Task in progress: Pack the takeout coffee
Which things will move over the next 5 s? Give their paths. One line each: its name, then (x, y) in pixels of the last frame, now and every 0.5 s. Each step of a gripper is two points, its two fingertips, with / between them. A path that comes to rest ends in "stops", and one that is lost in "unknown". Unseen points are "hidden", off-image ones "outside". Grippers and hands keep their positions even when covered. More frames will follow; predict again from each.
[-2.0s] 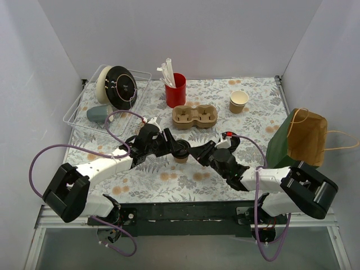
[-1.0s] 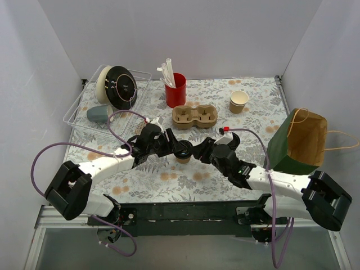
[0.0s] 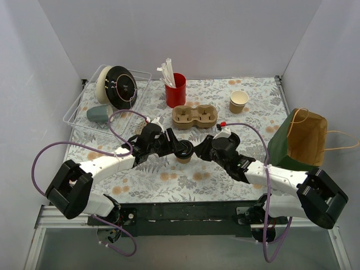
brown coffee cup with black lid: (184, 151) (184, 150) (186, 149) (188, 148) (190, 147) (190, 147) (190, 147) (190, 147) (189, 149) stops
robot's left gripper: (174, 151)/(183, 148) (174, 151)/(183, 148) (175, 148)/(185, 145) (178, 147)/(188, 144) (179, 147)/(188, 144) (180, 147)/(188, 145) (181, 147)/(188, 145) (181, 146)/(189, 144) (173, 148)/(188, 146) (172, 145)/(186, 145) (172, 153)/(181, 152)
robot's right gripper: (194, 148)/(196, 148) (194, 150)/(196, 150) (192, 150)/(196, 150) (199, 145)/(203, 145) (200, 143)/(203, 144) (200, 144)/(201, 144) (200, 145)/(201, 145) (200, 144)/(202, 144) (198, 147)/(207, 147) (199, 146)/(206, 144) (189, 139)/(193, 137)

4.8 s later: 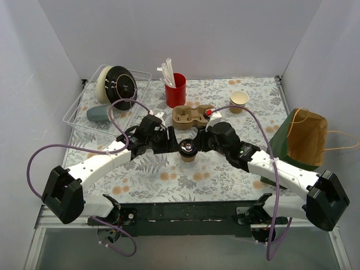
brown coffee cup with black lid: (188, 150) (187, 149) (187, 149) (187, 149) (187, 148) (187, 148) (188, 148) (187, 148) (186, 148) (178, 151) (158, 158)
robot's left gripper: (170, 150)/(180, 149) (174, 157)/(182, 155) (172, 160)/(180, 158) (174, 153)/(181, 151) (175, 154)/(181, 152) (171, 155)/(181, 152) (165, 133)/(183, 132) (175, 139)/(193, 145) (180, 139)/(198, 147) (175, 142)/(193, 148) (151, 152)/(171, 153)
robot's right gripper: (193, 140)/(197, 139) (186, 143)/(189, 142) (184, 143)/(187, 142) (184, 143)/(187, 142) (184, 143)/(187, 142) (184, 143)/(186, 142) (180, 140)/(195, 136) (205, 134)/(222, 130) (208, 135)/(226, 131) stops

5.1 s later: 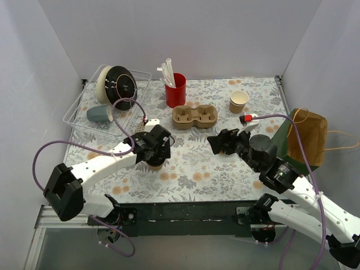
brown coffee cup with black lid: (155, 159) (132, 157) (124, 156) (123, 156) (125, 157) (125, 156) (126, 153) (128, 154) (127, 156) (124, 158) (124, 158)
robot's left gripper: (145, 154)/(164, 153) (119, 155)/(137, 147) (111, 157)/(129, 146) (108, 147)/(126, 134) (112, 159)/(129, 146) (114, 157)/(130, 144) (114, 156)/(131, 142) (117, 158)/(132, 143) (117, 159)/(132, 144) (116, 159)/(131, 144) (113, 144)/(132, 139)
robot's right gripper: (209, 136)/(226, 132) (210, 137)/(227, 132) (211, 137)/(229, 132) (211, 138)/(229, 133) (213, 139)/(231, 134) (206, 141)/(222, 136) (165, 156)/(178, 151) (133, 156)/(145, 151) (128, 155)/(140, 151) (128, 155)/(139, 151) (145, 157)/(157, 151)

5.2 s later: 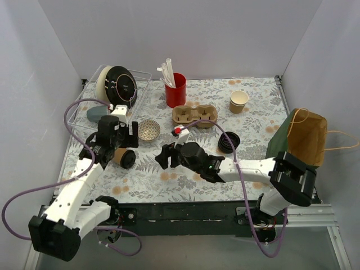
robot's left gripper: (120, 136)/(137, 137) (128, 147)/(140, 151) (126, 148)/(135, 151) (123, 149)/(134, 152) (92, 138)/(107, 127) (93, 163)/(101, 149) (97, 165)/(105, 152) (98, 163)/(105, 150) (98, 163)/(106, 151) (84, 146)/(92, 132) (71, 142)/(80, 125)
robot's right gripper: (156, 157)/(167, 151) (169, 154)/(181, 147) (170, 154)/(182, 146) (169, 154)/(182, 145) (136, 161)/(142, 146) (132, 169)/(132, 154) (129, 160)/(130, 145) (126, 160)/(125, 150) (124, 158)/(124, 151) (126, 157)/(127, 152) (127, 153)/(131, 150)

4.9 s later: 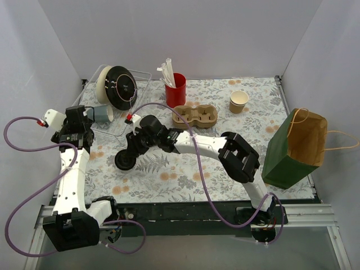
green paper bag: (294, 148) (294, 148) (294, 148) (294, 148) (294, 148) (294, 148) (294, 148) (296, 144) (303, 132) (291, 118) (217, 111)
robot's left gripper: (72, 140)/(80, 124) (72, 144)/(80, 127) (71, 145)/(80, 127) (76, 136)/(89, 116) (106, 121)/(121, 111) (134, 129)/(148, 126) (143, 134)/(157, 133) (142, 133)/(157, 133) (142, 133)/(157, 132) (142, 131)/(157, 129) (133, 127)/(150, 121)
robot's right gripper: (126, 154)/(130, 151) (122, 149)/(127, 147) (121, 147)/(129, 145) (122, 142)/(136, 139) (174, 108)/(190, 105) (267, 96)/(287, 99) (274, 131)/(289, 133) (280, 142)/(292, 144) (284, 141)/(284, 141) (283, 115)/(283, 115) (227, 112)/(227, 112)

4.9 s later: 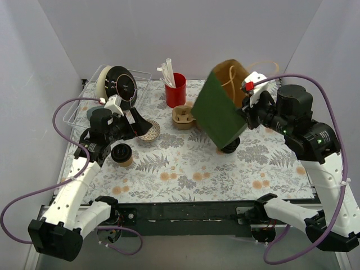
green paper bag: (224, 103) (189, 141) (199, 141) (202, 143) stops
cardboard cup carrier: (195, 116) (195, 116) (195, 116) (195, 116) (195, 116) (195, 116) (195, 116) (196, 116) (198, 115) (199, 110) (199, 96)
robot's left gripper: (135, 129)/(152, 124) (129, 122)/(147, 115) (132, 121)/(150, 115) (140, 112)/(155, 106) (153, 110)/(164, 105) (167, 114)/(176, 111) (173, 111)/(179, 109) (174, 111)/(176, 111) (178, 107)/(179, 107) (181, 103)/(182, 102) (180, 83)/(181, 83)
robot's right gripper: (236, 109)/(236, 109) (204, 141)/(204, 141) (214, 149)/(214, 149) (216, 150)/(216, 150) (214, 153)/(217, 140) (224, 145)/(231, 132) (222, 144)/(228, 131) (222, 143)/(229, 131) (222, 143)/(229, 131) (229, 133)/(237, 124) (237, 124)/(246, 119)

